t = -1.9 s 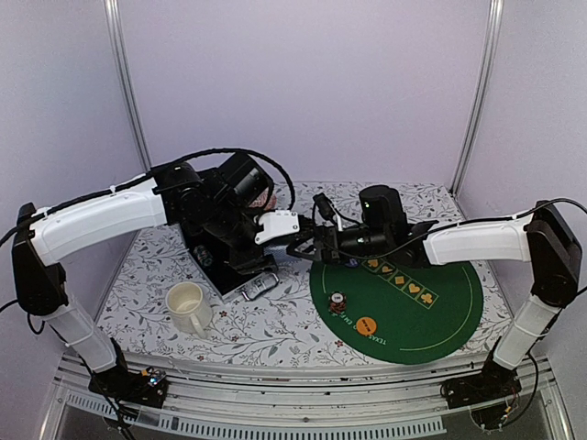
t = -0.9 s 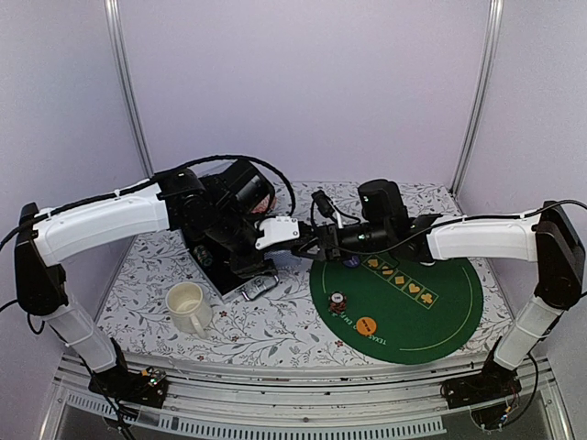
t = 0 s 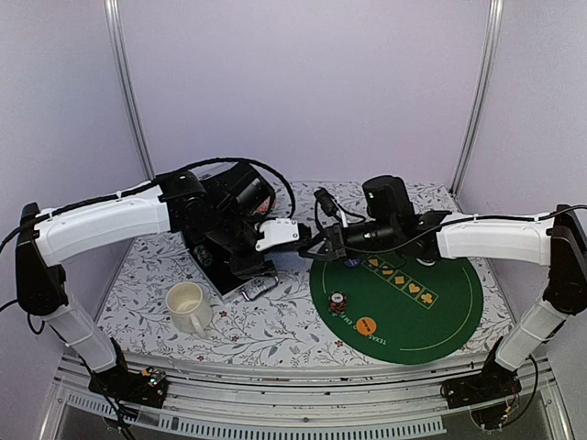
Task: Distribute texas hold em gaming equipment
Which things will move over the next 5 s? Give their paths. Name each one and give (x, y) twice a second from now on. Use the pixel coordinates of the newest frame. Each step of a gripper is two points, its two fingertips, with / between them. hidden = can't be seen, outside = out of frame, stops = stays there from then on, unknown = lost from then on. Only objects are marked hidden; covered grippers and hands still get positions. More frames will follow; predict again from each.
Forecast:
deck of blue-backed playing cards: (278, 258) (277, 259) (275, 262) (273, 263) (269, 262) (267, 260) (267, 259) (264, 266) (263, 267) (263, 265) (269, 258)
blue-backed playing card: (288, 259) (307, 251) (346, 231) (384, 214) (394, 215) (389, 225) (384, 231) (378, 236) (374, 243) (377, 250) (383, 266)
robot's left gripper: (273, 251)/(275, 275) (271, 251)/(274, 275) (269, 254)/(272, 278) (267, 256)/(269, 280) (263, 255)/(266, 279) (260, 254)/(263, 277) (260, 253)/(263, 276) (260, 257)/(263, 280) (260, 262)/(263, 284) (261, 262)/(264, 285) (268, 252)/(272, 275)
robot's right gripper: (300, 253)/(300, 253) (317, 241)/(317, 241) (353, 221)/(353, 221) (401, 214)/(401, 214) (409, 215)/(409, 215) (402, 224)/(402, 224) (399, 229)/(399, 229) (394, 236)/(394, 236) (387, 243)/(387, 243) (391, 248)/(391, 248) (397, 267)/(397, 267)

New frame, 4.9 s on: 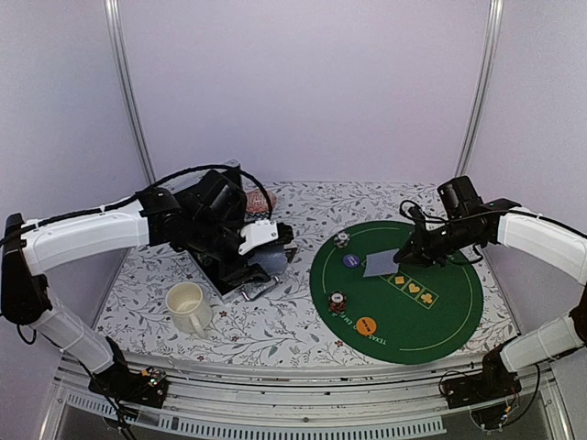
deck of blue-backed playing cards: (268, 259) (276, 251) (278, 248) (278, 251) (278, 253) stops
blue-backed playing card: (382, 263) (383, 281) (383, 286) (381, 298) (383, 353) (382, 364) (382, 368) (382, 368) (379, 366) (372, 348) (397, 339)
blue-backed playing card: (268, 259) (276, 251) (278, 248) (278, 251) (278, 253) stops
robot's left gripper: (266, 256)/(269, 279) (275, 248)/(279, 270) (277, 245)/(281, 268) (276, 248)/(281, 271) (277, 250)/(281, 272) stops
robot's right gripper: (395, 260)/(395, 260) (397, 280)/(397, 280) (396, 282)/(396, 282) (395, 290)/(395, 290) (395, 352)/(395, 352) (400, 317)/(413, 317) (397, 341)/(415, 343) (397, 367)/(411, 371) (394, 369)/(397, 370) (388, 343)/(388, 343) (414, 334)/(414, 334)

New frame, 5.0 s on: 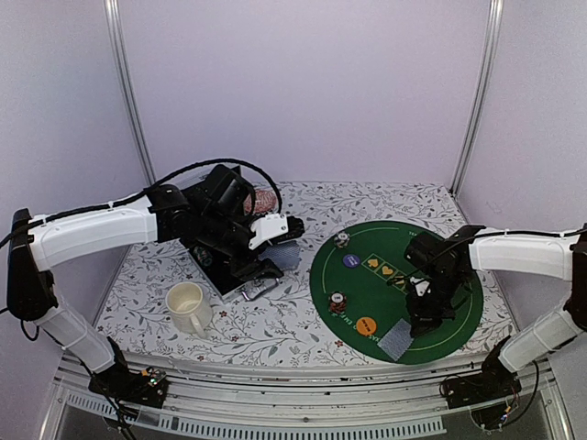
blue-backed playing card: (281, 256) (282, 258) (284, 259) (284, 256) (286, 256) (288, 256) (290, 257) (296, 256) (313, 241) (362, 219) (376, 218)
robot's right gripper: (414, 336)/(414, 336) (408, 310)/(431, 306) (328, 239)/(347, 244) (285, 258)/(303, 260) (291, 258)/(308, 259) (294, 259)/(304, 260) (299, 257)/(303, 257) (307, 256)/(307, 256) (324, 237)/(324, 237) (386, 206)/(386, 206) (375, 223)/(375, 223)

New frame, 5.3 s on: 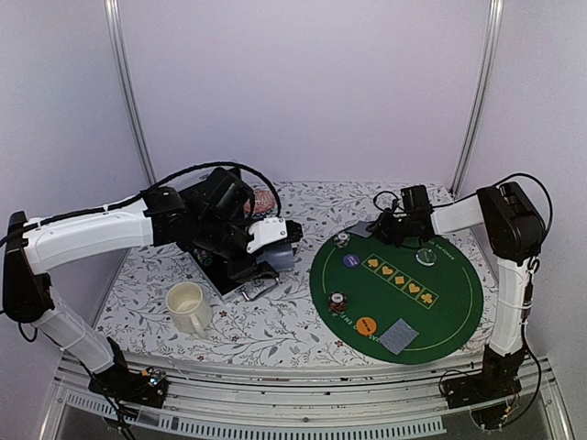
blue-backed playing card: (277, 258) (277, 258) (277, 258) (279, 258) (281, 258) (283, 258) (287, 257) (291, 257) (320, 229) (366, 275) (389, 316)
robot's right gripper: (367, 228)/(371, 232) (372, 203)/(395, 219) (305, 227)/(318, 227) (282, 259)/(294, 260) (287, 256)/(298, 256) (291, 255)/(298, 255) (297, 254)/(300, 254) (303, 252)/(303, 252) (332, 227)/(332, 227) (391, 276)/(391, 276) (402, 321)/(402, 321)

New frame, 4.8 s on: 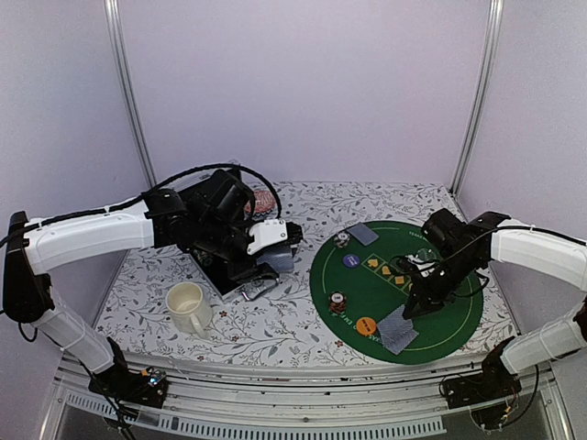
blue-backed playing card: (394, 325) (377, 295) (377, 297) (390, 324) (396, 336) stops
robot's right gripper: (406, 318)/(406, 318) (384, 288)/(384, 288) (401, 308)/(401, 308) (405, 325)/(405, 325) (404, 325)/(404, 325) (406, 323)/(406, 323) (409, 324)/(412, 317) (381, 260)/(400, 234) (314, 234)/(329, 225) (281, 252)/(294, 250) (284, 260)/(298, 258)

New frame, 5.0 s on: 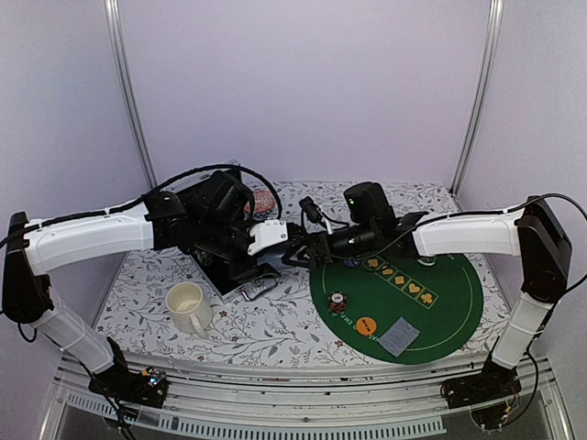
blue-backed playing card: (278, 259) (281, 261) (283, 259) (291, 259) (331, 223) (369, 206) (367, 216) (364, 222) (363, 224) (363, 226) (362, 232)
robot's right gripper: (283, 261)/(297, 258) (289, 258)/(299, 256) (293, 255)/(293, 254) (303, 252)/(303, 252) (342, 215)/(342, 215) (379, 206)/(379, 206) (375, 218)/(375, 218) (371, 225)/(371, 225) (371, 226)/(371, 226) (370, 225)/(371, 227) (370, 229)/(375, 237)

